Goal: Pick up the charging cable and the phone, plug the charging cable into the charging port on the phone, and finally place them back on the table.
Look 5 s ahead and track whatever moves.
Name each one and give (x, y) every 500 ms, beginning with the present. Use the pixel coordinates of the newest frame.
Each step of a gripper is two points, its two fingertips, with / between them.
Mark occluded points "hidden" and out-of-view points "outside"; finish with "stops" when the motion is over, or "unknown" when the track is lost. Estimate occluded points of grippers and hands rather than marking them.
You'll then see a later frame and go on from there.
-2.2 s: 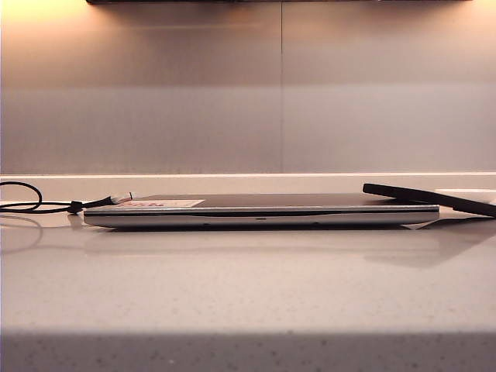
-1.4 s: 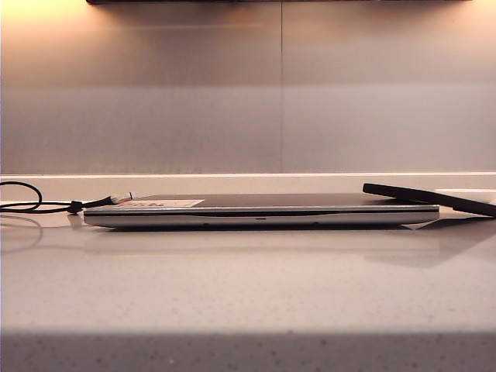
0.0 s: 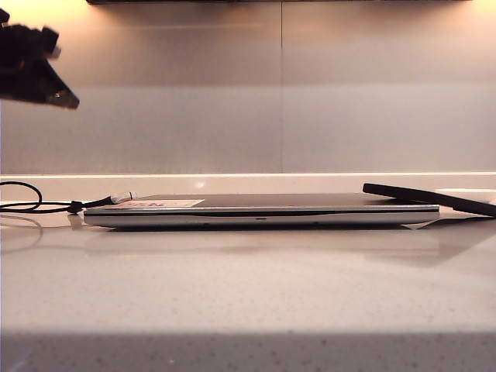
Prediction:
black charging cable: (62, 205) (62, 205) (62, 205) (62, 205) (62, 205) (62, 205) (62, 202) (63, 162) (64, 115) (66, 62) (69, 105)
robot's left gripper: (72, 104)/(74, 104) (62, 135)/(87, 152) (66, 176)/(88, 194) (70, 179)/(88, 201) (66, 188)/(84, 211) (72, 199)/(89, 222) (89, 199)/(107, 223) (112, 191)/(114, 192) (103, 75)/(106, 74) (142, 38)/(145, 37) (146, 104)/(149, 103)
robot's right gripper: outside outside outside outside outside outside outside outside outside outside (482, 66)/(483, 66)

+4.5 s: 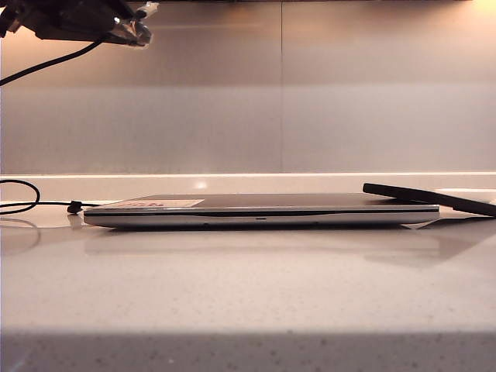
black charging cable: (66, 58) (69, 109) (73, 136) (74, 133) (74, 133) (74, 133) (74, 135) (72, 142) (71, 147) stops
black phone: (432, 199) (432, 199) (432, 199) (432, 199) (427, 198) (409, 190) (412, 177) (454, 163) (486, 156) (484, 175) (478, 171)
robot's left gripper: (143, 38)/(146, 36) (146, 116)/(149, 114) (154, 121)/(157, 120) (155, 119)/(157, 118) (155, 118)/(158, 117) (155, 118)/(158, 117) (155, 119)/(158, 118) (155, 119)/(158, 118) (148, 139)/(151, 138) stops
robot's right gripper: outside (479, 77)/(480, 77) (449, 148)/outside (450, 173)/(494, 213) (429, 188)/(466, 228) (418, 197)/(443, 227) (420, 179)/(424, 184) (470, 127)/(476, 131) outside outside outside

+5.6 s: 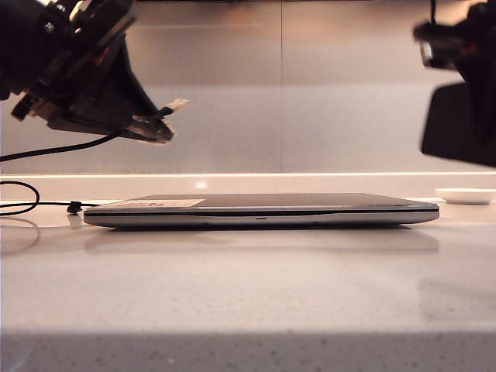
black charging cable: (81, 146) (93, 144) (89, 165) (90, 159) (91, 153) (91, 152) (91, 152) (91, 152) (95, 160) (99, 169) (104, 179)
black phone: (467, 126) (369, 69) (342, 91) (298, 96) (255, 101) (246, 104) (241, 106) (240, 102) (242, 103) (244, 105) (246, 107)
robot's left gripper: (169, 136)/(172, 135) (197, 131)/(200, 129) (198, 153)/(201, 150) (202, 141)/(205, 137) (204, 137)/(207, 133) (204, 137)/(207, 133) (204, 137)/(207, 133) (204, 137)/(207, 133) (204, 137)/(207, 133) (203, 142)/(206, 138) (183, 164)/(231, 103)
robot's right gripper: (475, 141)/(480, 142) (350, 80)/(353, 83) (316, 99)/(318, 103) (272, 99)/(273, 103) (223, 109)/(225, 114) (217, 113)/(219, 118) (207, 116)/(209, 120) (208, 112)/(209, 117) (205, 110)/(206, 114) (189, 106)/(191, 111) (208, 110)/(209, 114)

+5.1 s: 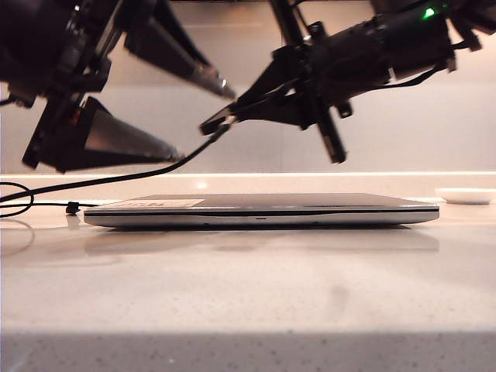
black charging cable: (105, 181) (149, 186) (196, 207) (225, 234) (226, 237) (223, 237) (218, 235) stops
black phone: (246, 108) (328, 100) (416, 113) (468, 152) (462, 179) (460, 189) (463, 193) (469, 207) stops
robot's left gripper: (186, 151)/(231, 94) (202, 84)/(244, 32) (202, 86)/(243, 35) (202, 86)/(243, 35) (202, 86)/(243, 35) (202, 86)/(243, 35) (202, 86)/(243, 35) (212, 53)/(241, 16) (169, 28)/(172, 26) (90, 26)/(92, 24) (70, 88)/(73, 87)
robot's right gripper: (229, 109)/(230, 113) (307, 93)/(309, 97) (398, 121)/(400, 124) (460, 163)/(463, 165) (449, 193)/(452, 196) (441, 192)/(458, 206) (467, 177)/(486, 187) (479, 115)/(480, 116) (482, 12)/(482, 12) outside outside

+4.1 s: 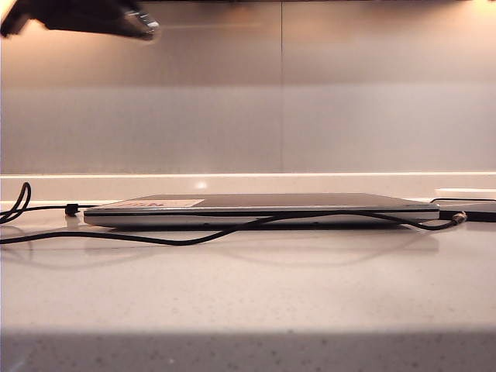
robot's left gripper: (149, 35)/(151, 33) (86, 40)/(88, 39) (70, 95)/(72, 93) (72, 91)/(74, 90) (23, 36)/(26, 35) outside outside outside stops
robot's right gripper: outside/(484, 0) outside outside outside outside outside outside outside outside outside outside

